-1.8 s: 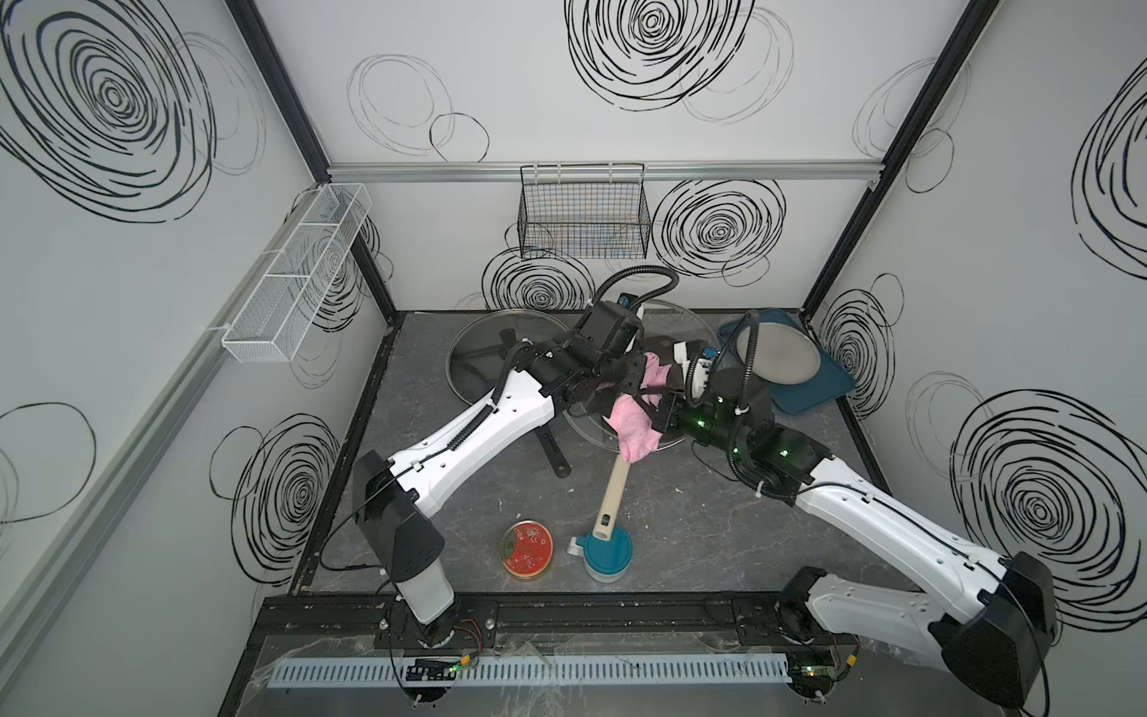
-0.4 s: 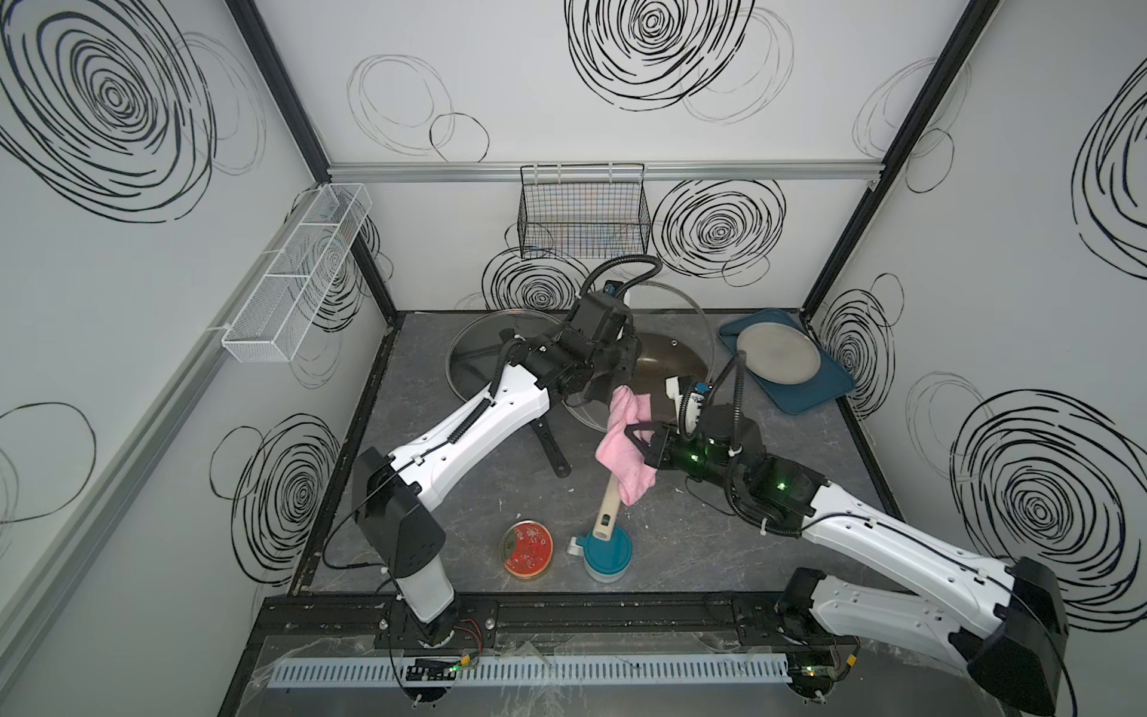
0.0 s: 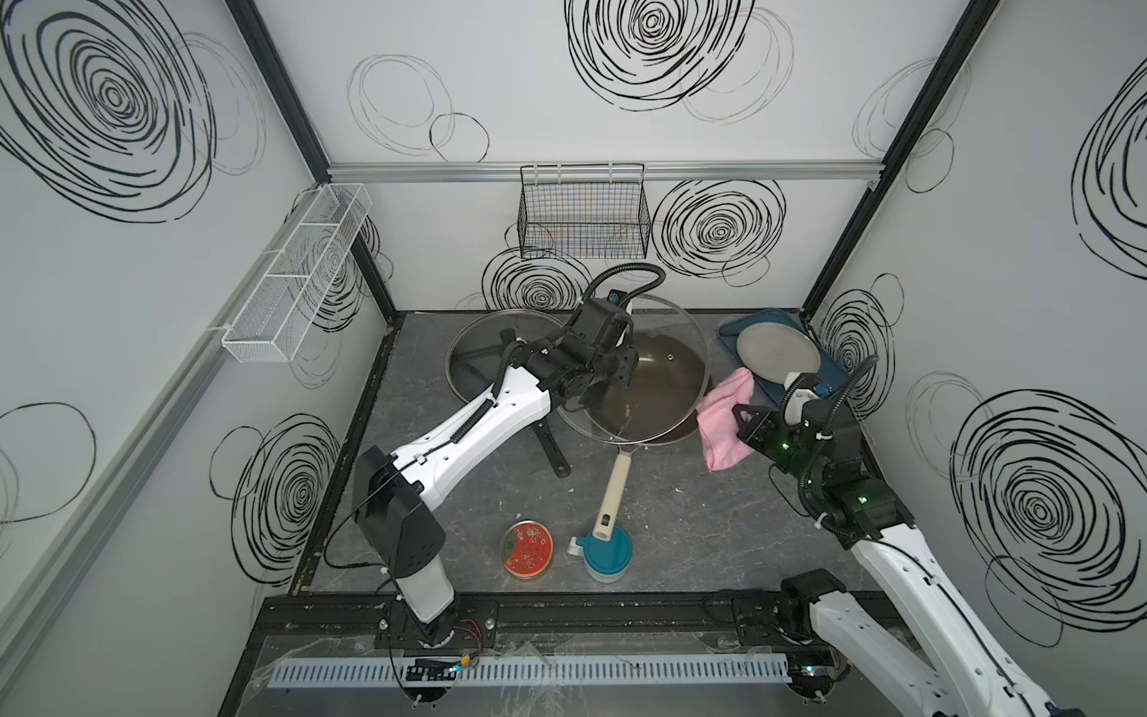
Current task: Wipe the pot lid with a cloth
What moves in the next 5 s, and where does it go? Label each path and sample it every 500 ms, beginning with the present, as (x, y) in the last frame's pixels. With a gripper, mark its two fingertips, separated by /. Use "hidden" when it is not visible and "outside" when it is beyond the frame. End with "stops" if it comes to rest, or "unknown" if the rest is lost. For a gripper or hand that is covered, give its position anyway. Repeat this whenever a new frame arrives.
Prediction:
pink cloth: (726, 421) (733, 477) (729, 495) (724, 497) stops
large glass pot lid: (633, 367) (643, 385) (660, 384) (651, 376) (647, 373) (647, 376) stops
left gripper: (617, 376)/(629, 364) (631, 393)/(645, 378) (649, 391)/(665, 376) (642, 382)/(658, 367) stops
right gripper: (737, 430)/(733, 410) (737, 479)/(740, 466) (731, 493)/(737, 480) (724, 493)/(729, 480) stops

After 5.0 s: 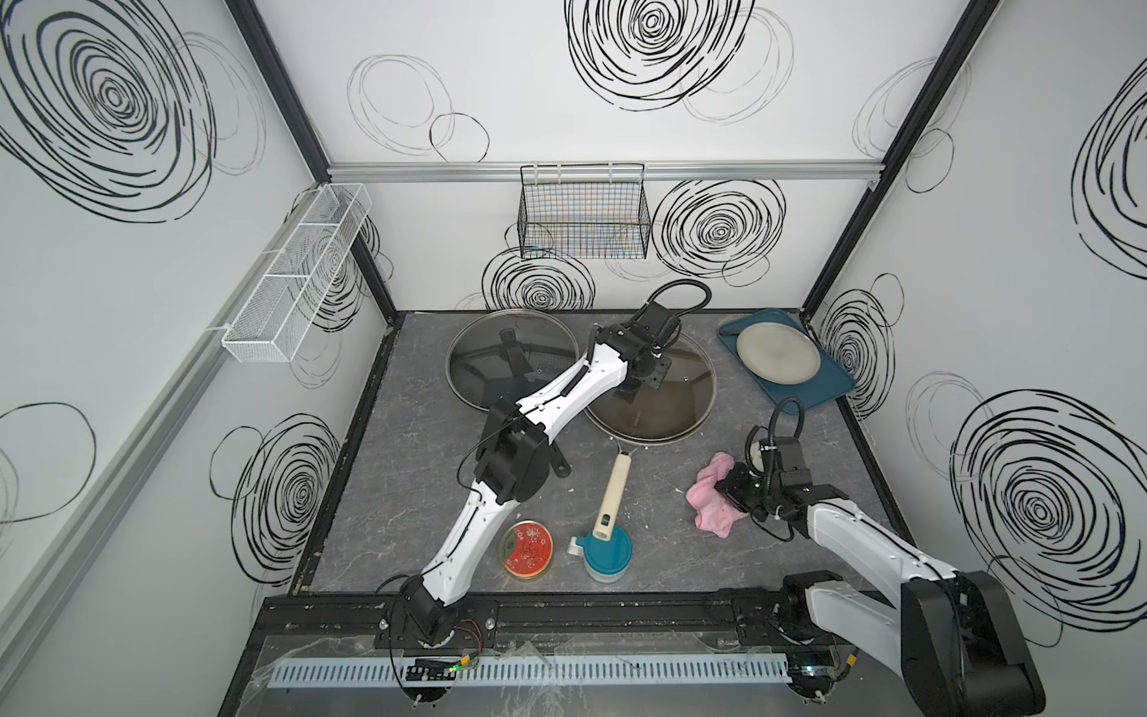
left gripper: (638, 387)/(654, 373) (637, 387)/(658, 372) (637, 384)/(660, 367) (637, 383)/(660, 368) (614, 375)/(640, 361) (577, 365)/(604, 355) (540, 362)/(566, 356) (504, 358)/(527, 357) stops

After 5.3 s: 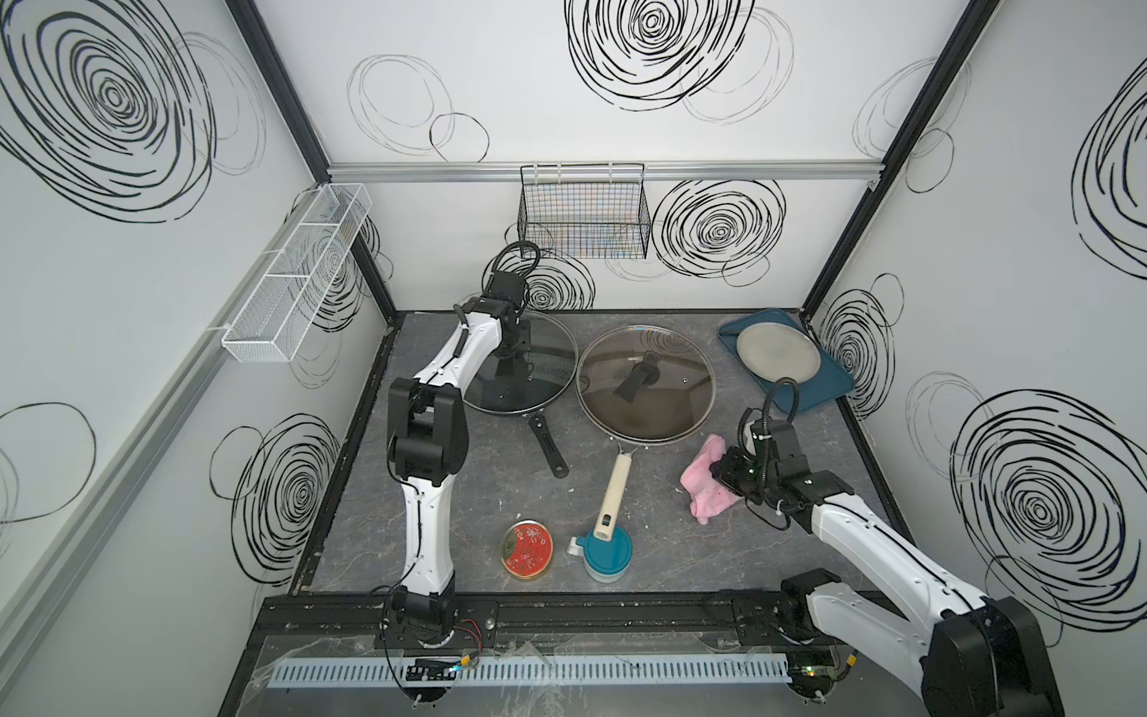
pink cloth: (710, 480) (710, 480) (710, 480) (710, 479) (710, 479) (713, 469) (719, 454) (707, 418) (678, 378) (659, 362) (642, 353)
glass pot lid with black knob: (513, 362) (513, 362) (513, 360) (514, 358) (515, 355) (520, 350) (527, 346) (539, 340) (569, 353) (588, 356) (604, 355)
left gripper: (502, 357)/(520, 355) (502, 357)/(520, 355) (502, 354)/(520, 351) (501, 350)/(519, 346) (501, 346)/(518, 339) (507, 346)/(519, 335) (516, 348)/(522, 333) (527, 345)/(531, 330) (556, 351)/(558, 336) (574, 352)/(575, 336) (588, 351)/(588, 335)
right gripper: (710, 473)/(717, 462) (710, 473)/(717, 462) (710, 473)/(717, 462) (710, 472)/(717, 461) (710, 471)/(717, 461) (716, 464)/(719, 452) (726, 452)/(722, 437) (714, 415)/(711, 402) (686, 372)/(682, 360) (667, 358)/(664, 346) (651, 351)/(649, 339)

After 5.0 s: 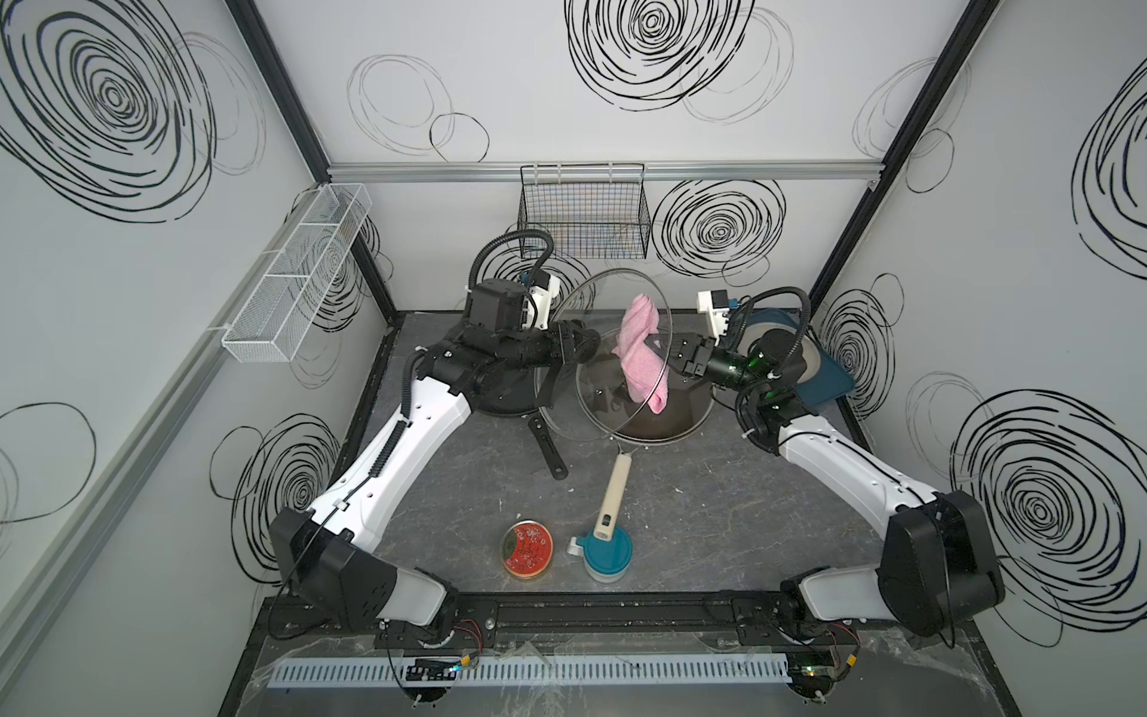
pink cloth: (642, 353) (633, 333) (608, 341) (597, 376) (612, 352) (628, 328) (616, 330) (597, 339) (597, 346) (609, 353) (620, 352)
glass pot lid with black knob: (604, 355) (620, 362) (627, 353) (615, 335) (615, 340) (615, 345) (615, 342) (616, 337) (612, 332) (603, 326) (599, 324)
left gripper: (588, 351)/(588, 335) (606, 357)/(606, 341) (611, 348)/(611, 332) (600, 332)/(597, 315) (600, 337)/(598, 321) (600, 343)/(598, 327) (601, 340)/(599, 323) (602, 334)/(599, 318) (597, 329)/(593, 313) (588, 324)/(584, 308) (583, 323)/(580, 307)
right gripper: (651, 351)/(649, 339) (645, 339)/(645, 326) (618, 344)/(618, 332) (609, 373)/(609, 360) (625, 350)/(626, 337) (640, 327)/(642, 315) (629, 330)/(630, 318) (611, 340)/(612, 328) (612, 349)/(612, 337) (624, 357)/(624, 345) (636, 357)/(637, 344)

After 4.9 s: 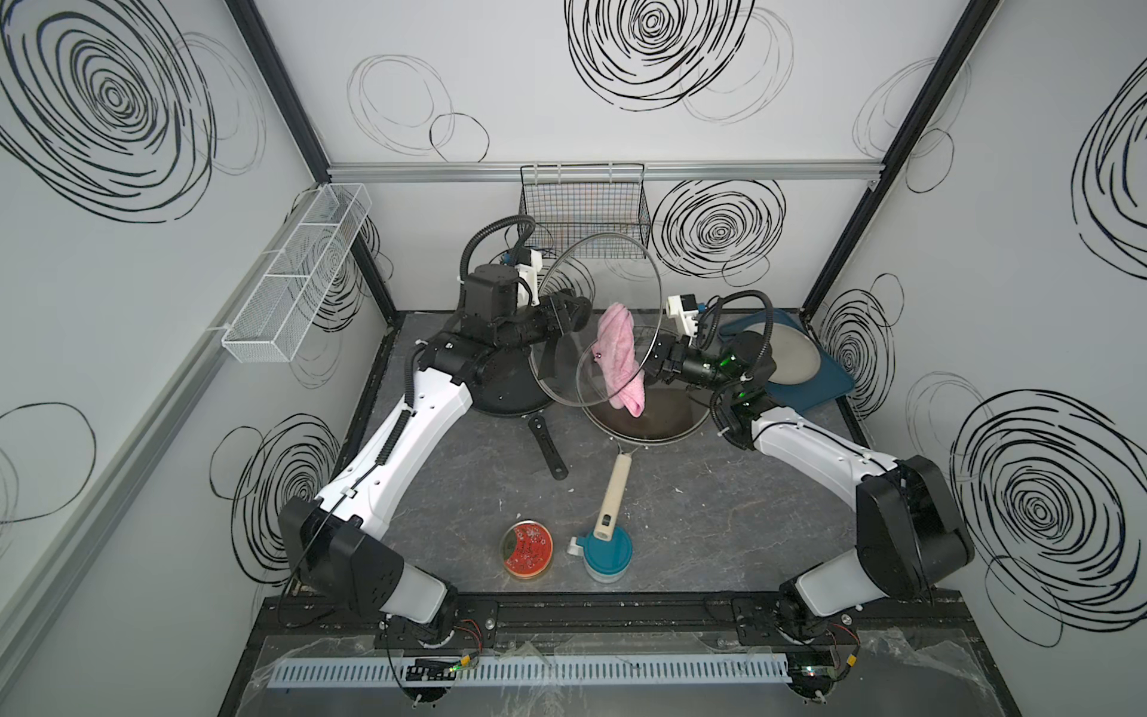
pink cloth: (618, 358) (629, 328) (618, 317) (593, 326) (582, 356) (596, 349) (609, 335) (617, 344) (663, 352) (658, 361) (632, 370)
glass pot lid with black knob: (597, 321) (606, 337) (615, 344) (615, 342) (596, 331) (585, 330) (587, 339) (589, 340) (580, 358) (572, 381) (573, 395)
left gripper: (581, 321)/(577, 305) (591, 333)/(590, 317) (602, 341)/(600, 324) (600, 339)/(599, 323) (582, 329)/(578, 313) (572, 330)/(568, 314) (572, 337)/(570, 321) (575, 339)/(573, 322) (567, 356)/(568, 340) (562, 380)/(569, 365) (562, 393)/(573, 379)
right gripper: (634, 364)/(634, 351) (643, 328)/(645, 315) (633, 319)/(634, 307) (608, 323)/(608, 310) (595, 353)/(595, 341) (611, 351)/(611, 338) (625, 337)/(626, 324) (630, 344)/(630, 332) (668, 350)/(666, 336) (658, 356)/(654, 342) (628, 365)/(622, 351)

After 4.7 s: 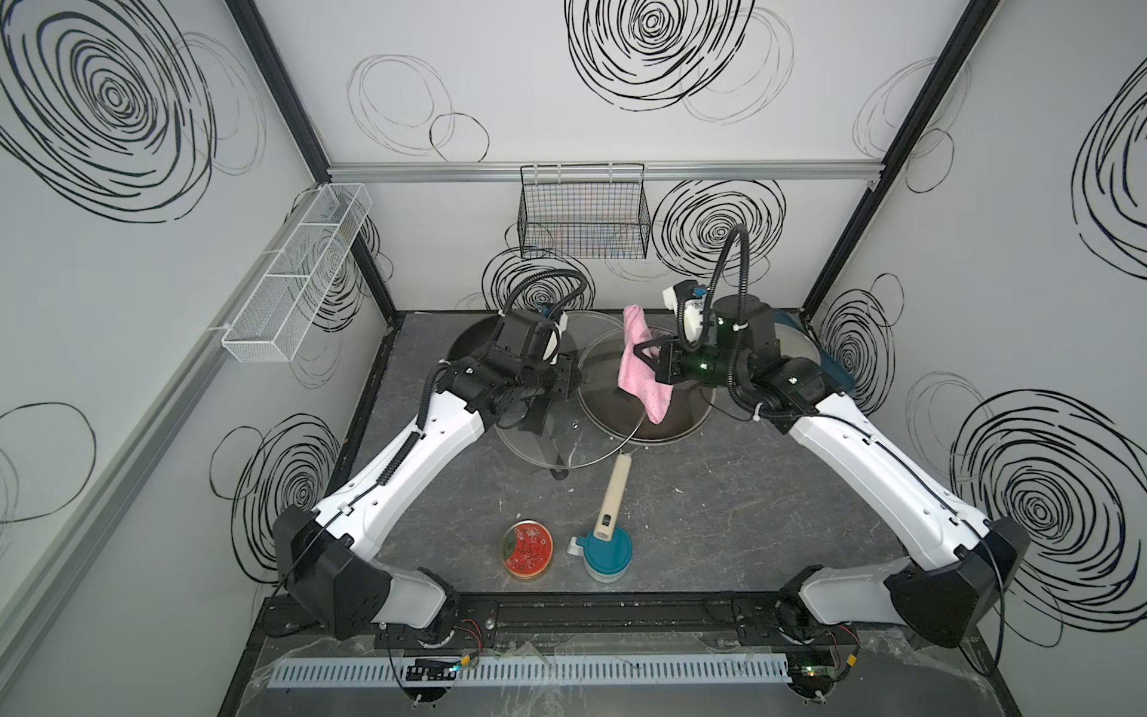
pink cloth: (642, 366) (625, 372) (610, 365) (601, 351) (614, 356) (616, 370) (603, 397) (589, 425) (604, 415) (629, 394) (627, 360)
glass pot lid with black knob: (570, 391) (574, 397) (581, 407) (588, 414) (589, 404) (589, 392) (589, 379) (588, 365) stops
left gripper: (561, 389)/(570, 375) (563, 396)/(574, 382) (569, 406)/(581, 393) (576, 412)/(588, 400) (576, 402)/(589, 390) (577, 393)/(590, 380) (577, 384)/(590, 371) (577, 375)/(590, 362) (574, 371)/(587, 358) stops
right gripper: (640, 360)/(634, 346) (621, 368)/(614, 355) (604, 360)/(598, 347) (598, 347)/(592, 333) (611, 352)/(605, 338) (613, 366)/(607, 351) (600, 393)/(593, 377) (587, 419)/(578, 404) (605, 414)/(595, 398) (631, 398)/(622, 382) (629, 362)/(620, 346)

